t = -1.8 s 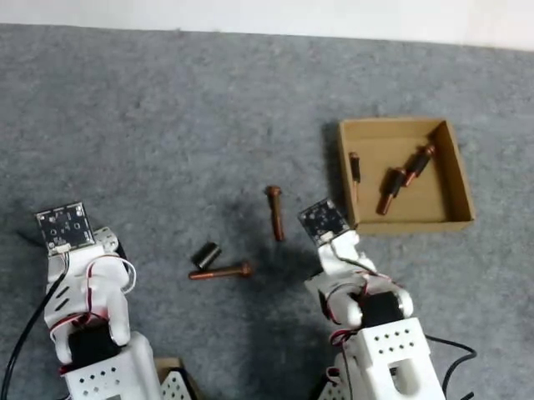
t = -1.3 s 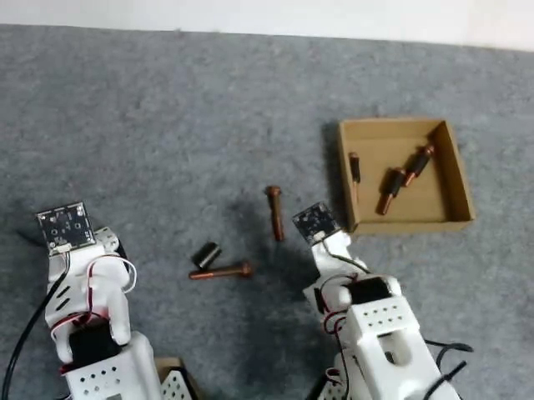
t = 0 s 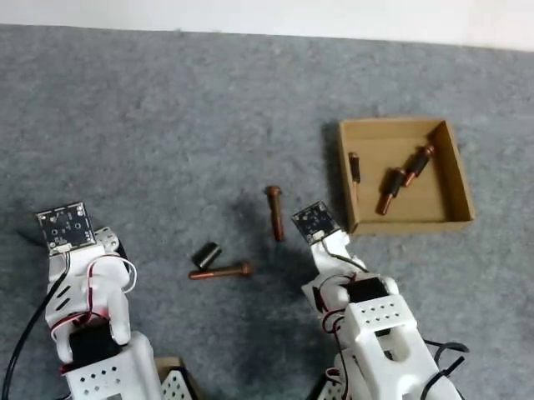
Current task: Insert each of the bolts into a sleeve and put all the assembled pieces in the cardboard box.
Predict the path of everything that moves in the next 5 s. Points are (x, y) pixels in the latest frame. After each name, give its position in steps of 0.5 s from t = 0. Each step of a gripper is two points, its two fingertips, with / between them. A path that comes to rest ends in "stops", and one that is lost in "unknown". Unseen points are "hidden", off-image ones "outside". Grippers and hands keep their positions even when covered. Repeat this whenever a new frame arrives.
left gripper: (94, 243)/(101, 242) (94, 243)/(101, 242) (94, 243)/(101, 242) (94, 243)/(101, 242) (102, 236)/(108, 235) (176, 187)/(184, 187) (211, 193)/(223, 195) (245, 199)/(263, 203) (260, 198)/(285, 203) (265, 203)/(289, 205) (266, 207)/(287, 207)
right gripper: (329, 292)/(343, 283) (328, 286)/(342, 277) (326, 279)/(341, 271) (328, 248)/(343, 243) (330, 248)/(345, 243) (329, 252)/(344, 247) stops

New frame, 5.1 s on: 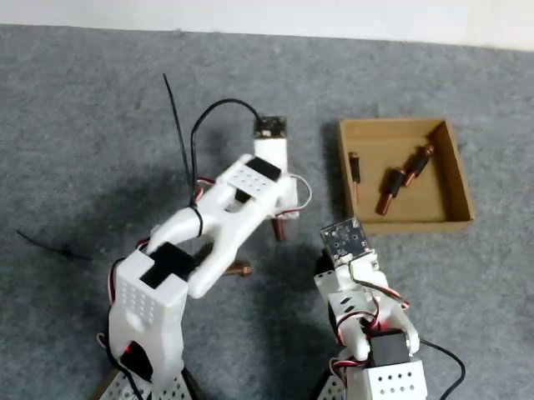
copper bolt: (276, 213) (275, 213) (274, 213) (267, 212) (249, 209) (241, 189) (240, 185) (250, 195) stops
dark metal sleeve: hidden hidden hidden hidden (293, 227) (278, 229) (275, 232) stops
left gripper: (266, 208)/(286, 207) (268, 206)/(281, 205) (268, 204)/(279, 203) (260, 203)/(271, 202) (242, 201)/(253, 199) (234, 183)/(249, 180) (233, 176)/(247, 174) (240, 184)/(254, 182) stops
right gripper: (328, 253)/(343, 248) (328, 253)/(343, 248) (327, 247)/(342, 242) (314, 236)/(329, 230) (281, 223)/(296, 213) (266, 226)/(281, 215) (263, 229)/(278, 218) stops

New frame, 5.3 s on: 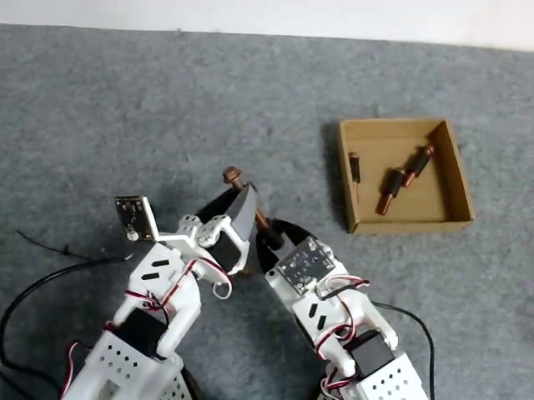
copper bolt: (247, 197) (253, 206) (258, 214) (259, 218) (258, 221) (263, 226) (279, 229) (301, 214) (326, 207) (351, 200) (378, 175)
dark metal sleeve: (270, 234) (268, 232) (267, 232) (267, 232) (267, 232) (269, 232) (278, 227) (300, 212) (325, 206) (350, 200) (378, 173)
left gripper: (236, 186)/(250, 183) (242, 195)/(256, 192) (248, 203)/(263, 201) (248, 206)/(263, 205) (247, 209)/(262, 207) (241, 215)/(265, 214) (218, 219)/(255, 213) (161, 190)/(177, 177) (145, 203)/(157, 196) (128, 216)/(137, 214) (122, 222)/(129, 222)
right gripper: (258, 232)/(273, 219) (255, 230)/(272, 217) (255, 231)/(274, 218) (256, 231)/(274, 218) (256, 231)/(275, 218) (258, 230)/(276, 217) (265, 223)/(280, 211) (288, 206)/(305, 198) (314, 198)/(331, 192) (339, 191)/(357, 186) (368, 165)/(386, 164)

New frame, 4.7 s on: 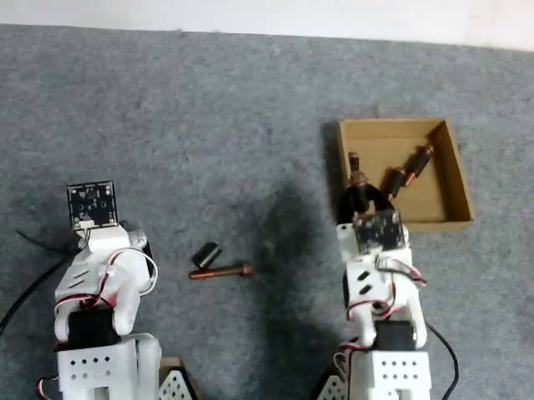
copper bolt: (360, 197) (390, 161) hidden hidden (378, 189) stops
dark metal sleeve: (360, 198) (390, 157) hidden hidden (380, 183) stops
left gripper: (122, 222)/(129, 222) (122, 222)/(129, 222) (122, 220)/(129, 220) (120, 219)/(128, 219) (111, 217)/(119, 217) (99, 217)/(106, 217) (93, 217)/(101, 217) stops
right gripper: (350, 188)/(368, 184) (380, 149)/(399, 151) (378, 155)/(402, 164) (352, 157)/(377, 161) (251, 241)/(269, 226) (212, 263)/(227, 244) (203, 264)/(217, 244) (201, 266)/(214, 244) (200, 266)/(209, 243) stops

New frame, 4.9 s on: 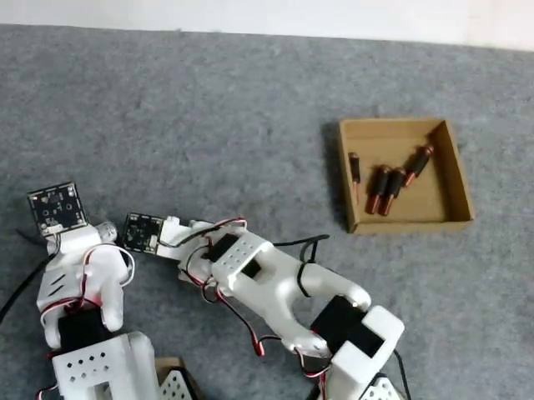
dark metal sleeve: hidden hidden hidden hidden hidden hidden hidden hidden hidden (240, 226) (273, 227)
left gripper: (93, 218)/(100, 217) (92, 218)/(99, 217) (68, 228)/(76, 225) (44, 238)/(52, 234) (36, 241)/(44, 237) (38, 240)/(45, 236) (38, 240)/(45, 236) (40, 239)/(47, 235) (41, 239)/(48, 235) (48, 234)/(55, 231) (101, 225)/(114, 227)
right gripper: (202, 267)/(208, 244) (202, 267)/(208, 244) (202, 268)/(207, 245) (201, 269)/(206, 245) (200, 268)/(202, 244) (204, 267)/(203, 243) (208, 264)/(206, 245) (207, 262)/(206, 246) (204, 254)/(208, 238) (236, 233)/(248, 221) (266, 233)/(280, 222)

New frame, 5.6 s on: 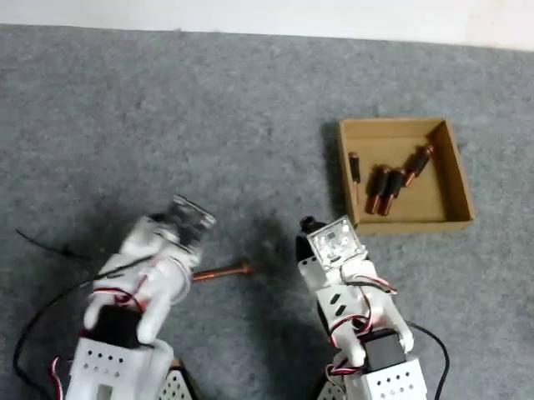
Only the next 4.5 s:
dark metal sleeve: (312, 228) (313, 227) (313, 229) (314, 229) (317, 228) (319, 227) (319, 227) (313, 223) (277, 220) (267, 226)
copper bolt: (221, 272) hidden hidden hidden hidden hidden hidden hidden (171, 197) (177, 190)
left gripper: (165, 215)/(184, 223) (218, 243)/(219, 273) (220, 257)/(224, 285) (224, 263)/(228, 284) (226, 265)/(229, 279) (227, 265)/(229, 276) (210, 245)/(216, 253) (183, 209)/(193, 214) (165, 187)/(179, 186) (164, 181)/(176, 175)
right gripper: (302, 233)/(319, 224) (303, 233)/(320, 223) (303, 234)/(320, 225) (304, 234)/(320, 225) (307, 233)/(324, 224) (308, 233)/(325, 223) (308, 233)/(325, 223) (302, 227)/(320, 217) (266, 223)/(283, 209) (256, 228)/(273, 214)

